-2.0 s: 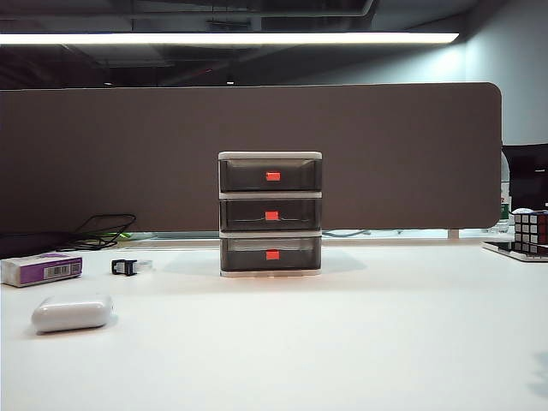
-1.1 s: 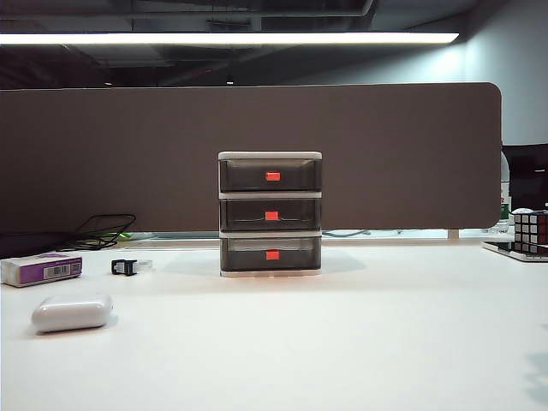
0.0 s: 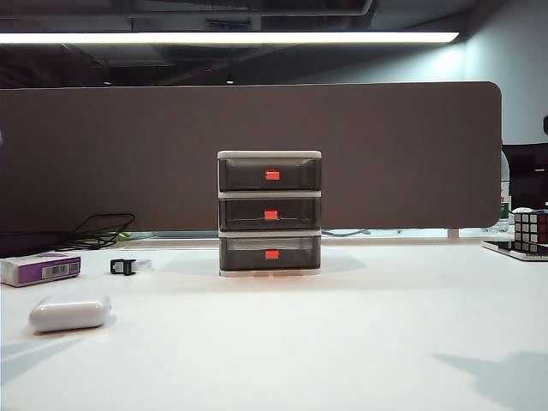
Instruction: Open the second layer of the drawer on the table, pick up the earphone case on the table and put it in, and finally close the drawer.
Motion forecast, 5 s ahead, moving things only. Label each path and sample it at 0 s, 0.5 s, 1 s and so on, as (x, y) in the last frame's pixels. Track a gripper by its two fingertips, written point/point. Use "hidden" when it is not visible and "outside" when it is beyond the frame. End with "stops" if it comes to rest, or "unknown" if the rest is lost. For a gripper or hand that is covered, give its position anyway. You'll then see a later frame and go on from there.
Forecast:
robot's left gripper: outside (2, 165)/(15, 147) (129, 156)/(158, 119) (196, 179)/(225, 141) (222, 197)/(256, 173) (251, 221)/(297, 212) (250, 231)/(295, 221) (246, 213)/(293, 205) (245, 224)/(292, 219) (242, 222)/(288, 217) (251, 209)/(297, 203)
robot's right gripper: (545, 122)/(545, 122) (532, 55)/(532, 55) (470, 42)/(470, 42) (383, 56)/(383, 56) (321, 86)/(321, 86) (265, 98)/(265, 98) (261, 139)/(261, 139) (256, 145)/(256, 145) (250, 146)/(250, 146) (246, 115)/(246, 115) (241, 123)/(241, 123)

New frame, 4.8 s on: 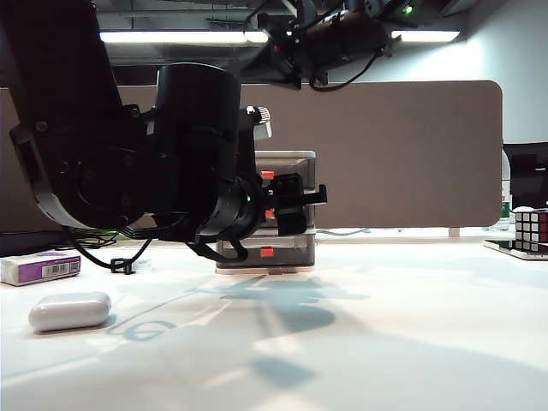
robot's left gripper: (243, 220)/(290, 215) (259, 202)/(305, 195) (264, 215)/(303, 211) (259, 218)/(284, 217) (255, 216)/(280, 217) (249, 213)/(274, 213) (256, 217)/(281, 216) (257, 218)/(272, 218) (265, 217)/(269, 217) (266, 224)/(270, 224) (299, 227)/(304, 227)
robot's right gripper: (242, 74)/(242, 74) (241, 146)/(241, 146) (242, 148)/(242, 148) (242, 148)/(242, 148) stops

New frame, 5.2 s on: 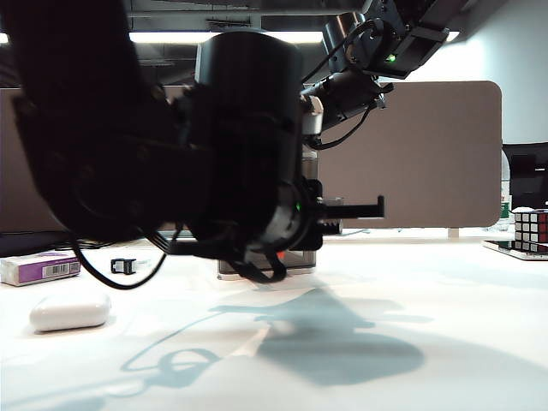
white earphone case: (71, 313) (71, 313) (71, 313) (71, 313) (71, 313) (71, 313) (71, 313) (71, 313) (73, 314) (85, 299) (127, 207)
robot's left gripper: (296, 225)/(302, 225) (305, 224)/(310, 224) (254, 237)/(327, 252) (123, 152)/(189, 153) (38, 214)/(78, 213) (57, 285)/(73, 307) (70, 295)/(80, 330) (87, 302)/(97, 332) (83, 312)/(89, 335) (83, 309)/(91, 323) (133, 202)/(145, 210)
robot's right gripper: (238, 151)/(238, 151) (238, 151)/(238, 151) (238, 152)/(238, 152) (236, 151)/(236, 151) (233, 151)/(233, 151) (230, 149)/(230, 149) stops

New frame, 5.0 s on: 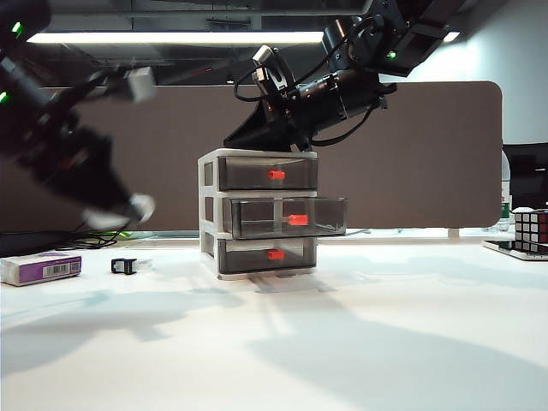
white earphone case: (118, 212) (210, 162) (242, 161) (256, 164) (270, 196) (278, 217) (279, 222) (279, 222) (276, 221) (266, 218) (259, 216)
translucent drawer with red handle: (281, 218) (281, 218) (281, 218) (281, 218) (281, 218) (281, 218) (281, 218) (281, 218) (278, 217) (269, 215) (264, 213)
robot's left gripper: (125, 213)/(137, 221) (212, 151)/(224, 158) (256, 158)/(270, 164) (261, 160)/(276, 167) (258, 160)/(279, 169) (252, 165)/(276, 176) (227, 143)/(229, 143) (259, 206)/(261, 206) (268, 215)/(270, 215) (260, 217)/(262, 217) (247, 233)/(249, 234)

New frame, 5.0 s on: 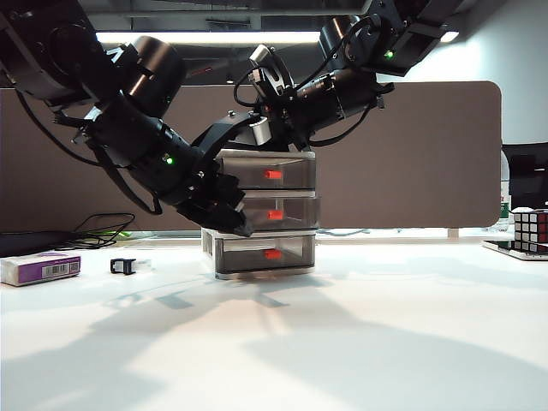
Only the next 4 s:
robot's left gripper: (248, 233)/(250, 234) (248, 219)/(250, 220) (201, 107)/(203, 108) (82, 55)/(86, 55) (32, 22)/(36, 22) outside/(3, 62) outside outside outside
robot's right gripper: (223, 147)/(223, 147) (223, 147)/(223, 147) (252, 110)/(252, 110) outside (402, 9)/(402, 9) (505, 91)/(505, 91) (544, 145)/(544, 145) outside outside

